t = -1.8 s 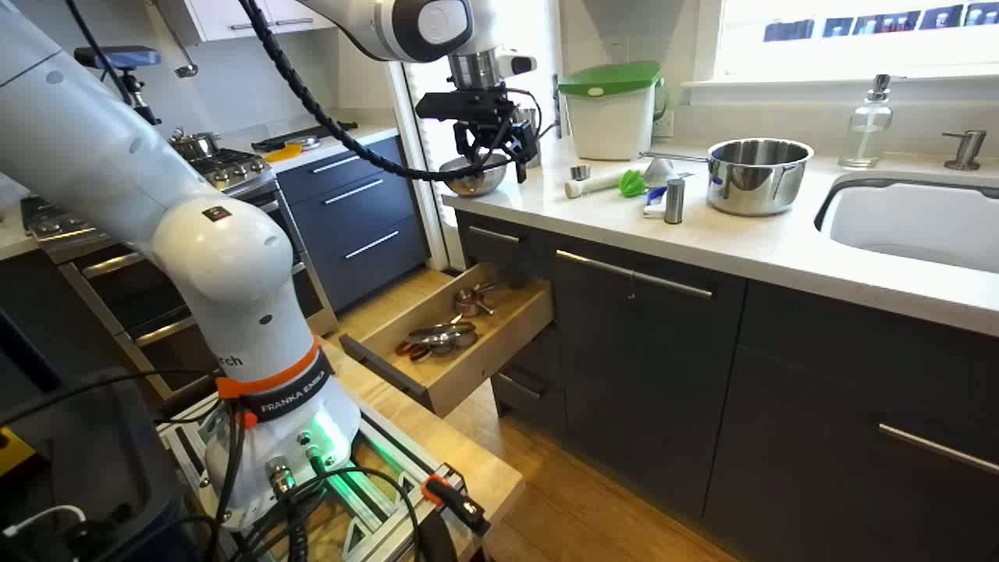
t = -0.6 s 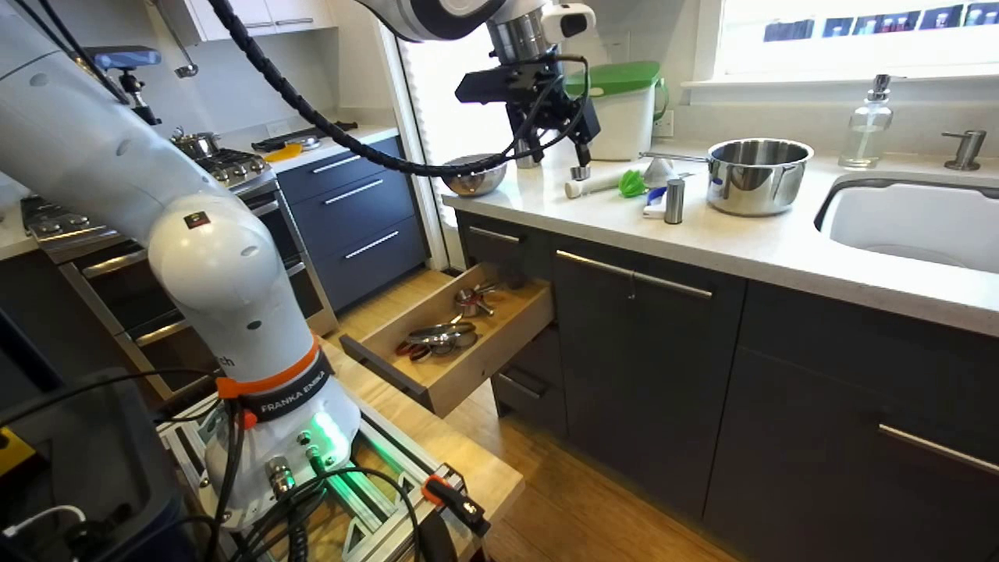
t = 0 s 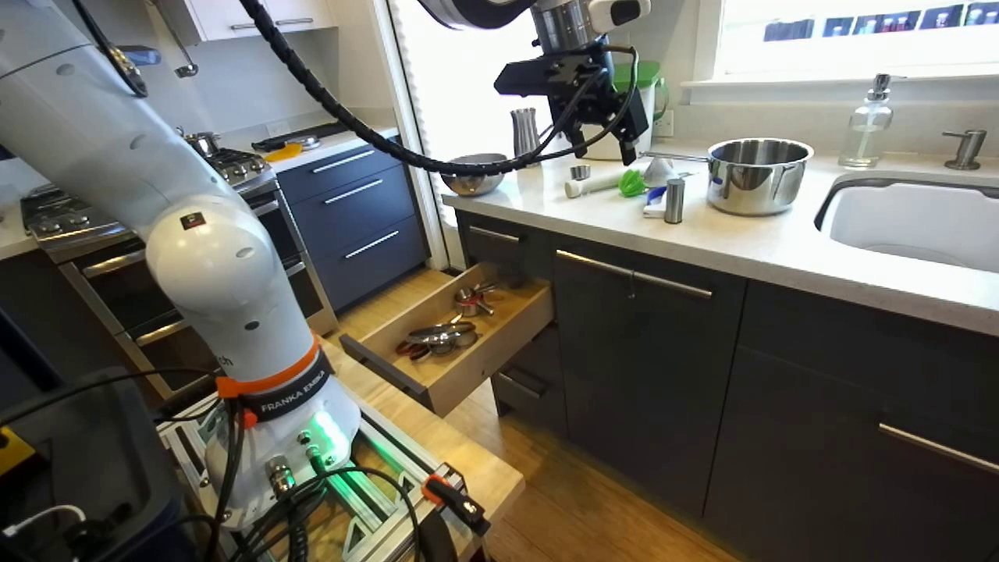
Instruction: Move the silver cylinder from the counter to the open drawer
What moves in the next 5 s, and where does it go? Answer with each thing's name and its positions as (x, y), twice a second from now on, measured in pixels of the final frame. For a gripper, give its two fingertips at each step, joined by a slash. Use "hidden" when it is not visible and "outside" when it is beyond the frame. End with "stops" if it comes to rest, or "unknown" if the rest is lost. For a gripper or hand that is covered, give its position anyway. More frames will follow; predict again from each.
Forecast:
silver cylinder: (674, 201) (674, 201) (674, 201) (674, 201) (674, 201) (674, 201) (674, 201) (673, 201) (666, 198) (619, 187) (563, 193)
gripper: (629, 163)/(584, 158) (629, 156)/(584, 152) (652, 146)/(606, 147) (666, 163)/(621, 159) (682, 162)/(637, 156) (691, 177)/(648, 168) (695, 189)/(660, 181) (686, 189)/(669, 185) (684, 191)/(667, 188) (633, 171)/(615, 170) (573, 177)/(555, 174)

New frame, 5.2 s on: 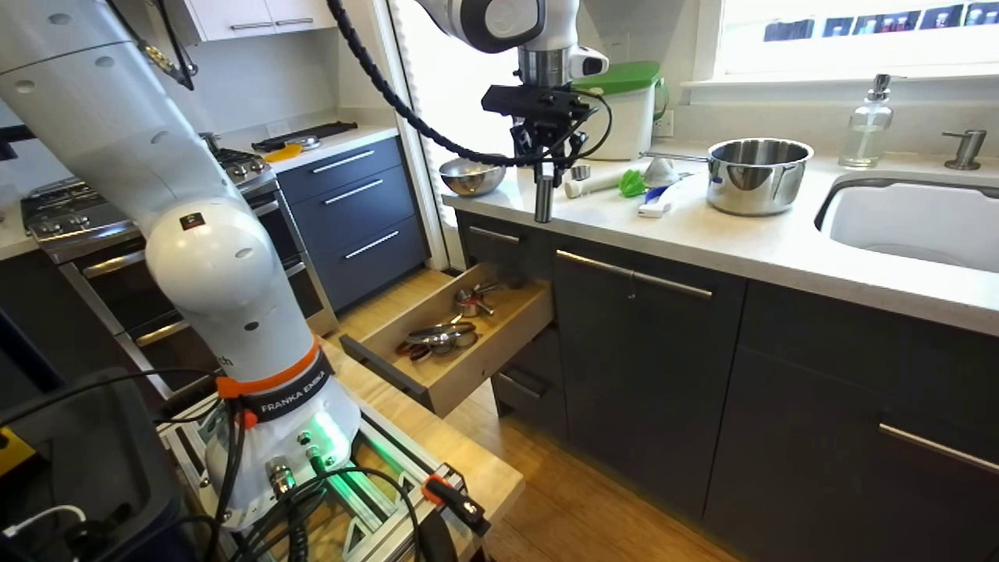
silver cylinder: (543, 200) (517, 222) (514, 227) (505, 237) (495, 248) (486, 258) (496, 268) (485, 286) (482, 293) stops
gripper: (557, 187)/(540, 183) (529, 210)/(512, 207) (527, 213)/(511, 210) (509, 232)/(495, 228) (490, 247)/(478, 244) (495, 244)/(482, 241) (504, 254)/(491, 252) (491, 274)/(479, 272) (489, 280)/(477, 278) stops

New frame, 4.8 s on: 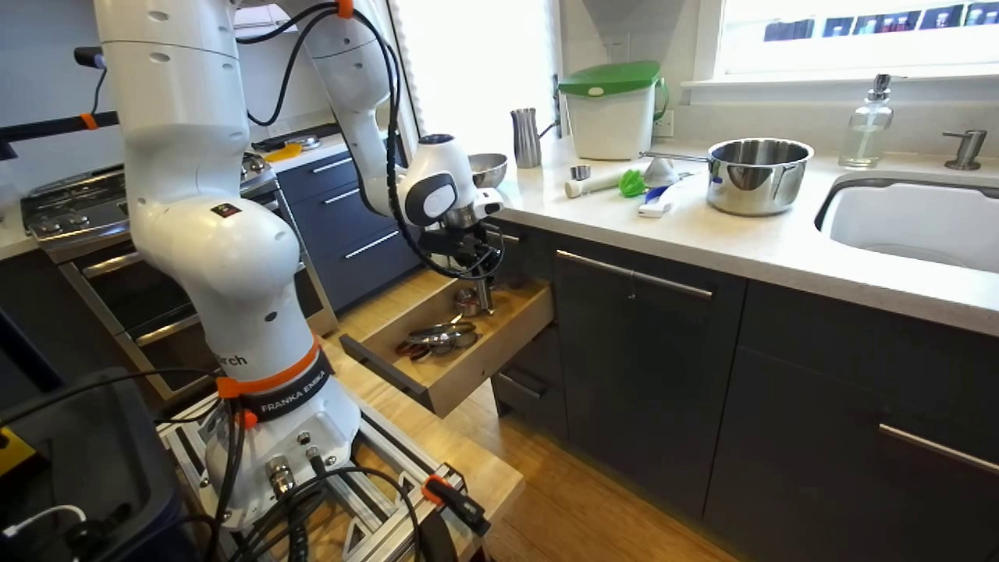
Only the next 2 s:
silver cylinder: (482, 293) (483, 303) (484, 312) stops
gripper: (490, 280)/(478, 278) (488, 288)/(476, 285) (489, 301)/(478, 297) stops

